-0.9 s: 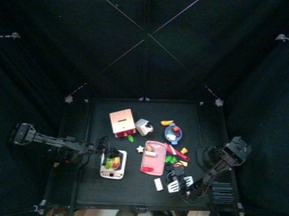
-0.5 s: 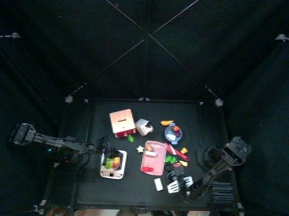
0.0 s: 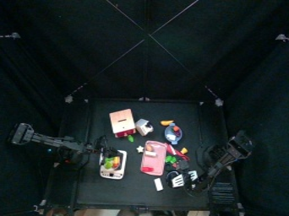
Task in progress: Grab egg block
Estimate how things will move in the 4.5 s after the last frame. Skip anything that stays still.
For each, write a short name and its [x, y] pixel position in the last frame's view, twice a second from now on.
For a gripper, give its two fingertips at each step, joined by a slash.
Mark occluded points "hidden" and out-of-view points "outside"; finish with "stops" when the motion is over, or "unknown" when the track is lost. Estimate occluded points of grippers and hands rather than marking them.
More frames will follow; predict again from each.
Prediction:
robot's right gripper: [172, 174]/[181, 171] [179, 166]/[187, 160] [181, 168]/[186, 159] [182, 168]/[187, 159] [182, 168]/[186, 159] [180, 170]/[184, 162] [180, 170]/[184, 162] [181, 170]/[186, 162] [182, 169]/[187, 161] [181, 168]/[184, 163]

